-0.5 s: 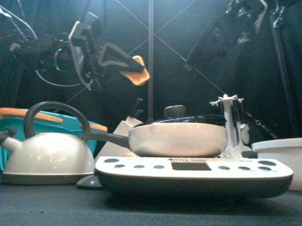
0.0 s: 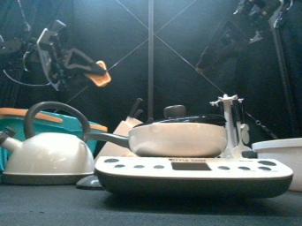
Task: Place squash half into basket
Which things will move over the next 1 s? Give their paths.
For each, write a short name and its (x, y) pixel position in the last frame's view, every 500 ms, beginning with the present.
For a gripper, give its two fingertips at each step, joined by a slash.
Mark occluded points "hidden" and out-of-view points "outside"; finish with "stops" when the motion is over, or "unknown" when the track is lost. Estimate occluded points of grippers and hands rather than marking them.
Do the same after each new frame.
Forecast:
orange toy food slice: (99, 74) (66, 94) hidden
left gripper: (106, 72)/(102, 75) (74, 93)/(70, 96) (71, 101)/(58, 112)
right gripper: (197, 69)/(201, 72) (208, 89)/(212, 92) (223, 102)/(228, 104)

